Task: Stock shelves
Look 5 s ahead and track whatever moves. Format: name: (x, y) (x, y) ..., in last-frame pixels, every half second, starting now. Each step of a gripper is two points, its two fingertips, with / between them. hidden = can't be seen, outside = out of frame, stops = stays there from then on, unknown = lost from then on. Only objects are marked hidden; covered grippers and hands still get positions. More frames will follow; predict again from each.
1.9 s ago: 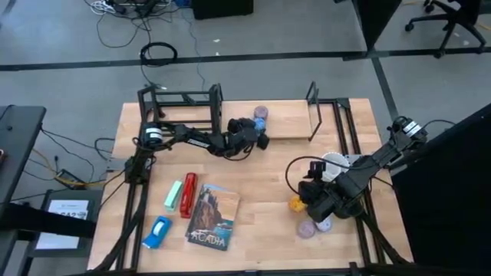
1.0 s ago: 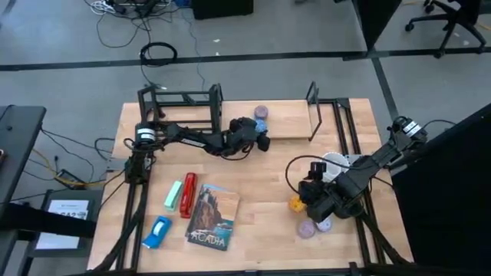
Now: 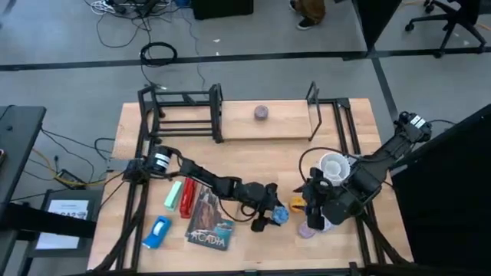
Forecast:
blue patterned round tin: (280, 215) (281, 205) stops
left gripper: (284, 207)/(279, 225) (286, 194)/(282, 214) (277, 162)/(282, 183) (259, 115)/(273, 128) (255, 107)/(270, 116) (255, 108)/(269, 117) (255, 108)/(269, 116) (256, 108)/(268, 116) (258, 110)/(269, 119) (265, 118)/(275, 129) (278, 133)/(284, 145)
right gripper: (292, 207)/(293, 191) (293, 206)/(293, 191) (294, 204)/(295, 189) (300, 195)/(300, 180) (300, 186)/(302, 173) (299, 184)/(301, 171) (298, 184)/(300, 171) (297, 183)/(300, 170) (297, 182)/(299, 169) (298, 182)/(301, 169) (302, 180)/(305, 167)

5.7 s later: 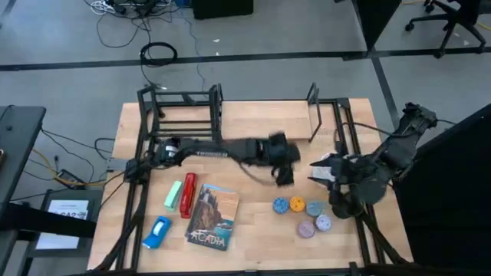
left gripper: (295, 153)/(297, 167) (299, 205)/(301, 220) (298, 217)/(300, 233) (295, 219)/(298, 237) (298, 212)/(301, 230) (282, 193)/(285, 209) (238, 156)/(241, 167) (202, 134)/(204, 140) (185, 137)/(186, 141) (180, 139)/(182, 142) (186, 140)/(187, 143)
right gripper: (308, 178)/(310, 164) (307, 191)/(308, 179) (305, 205)/(306, 193) (303, 219)/(303, 208) (303, 214)/(304, 202) (308, 196)/(309, 186) (321, 161)/(322, 155) (322, 151)/(322, 147) (308, 145)/(308, 141) (314, 137)/(315, 133) (313, 137)/(314, 133)

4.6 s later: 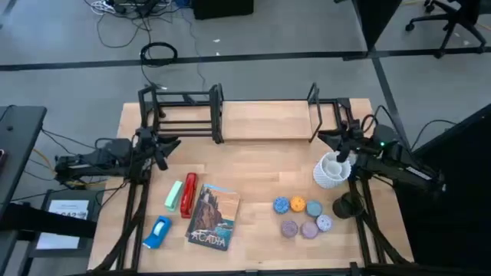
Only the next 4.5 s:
right gripper: (317, 136)/(318, 132) (312, 137)/(313, 133) (307, 141)/(307, 138) (306, 147)/(306, 144) (305, 155)/(305, 151) stops

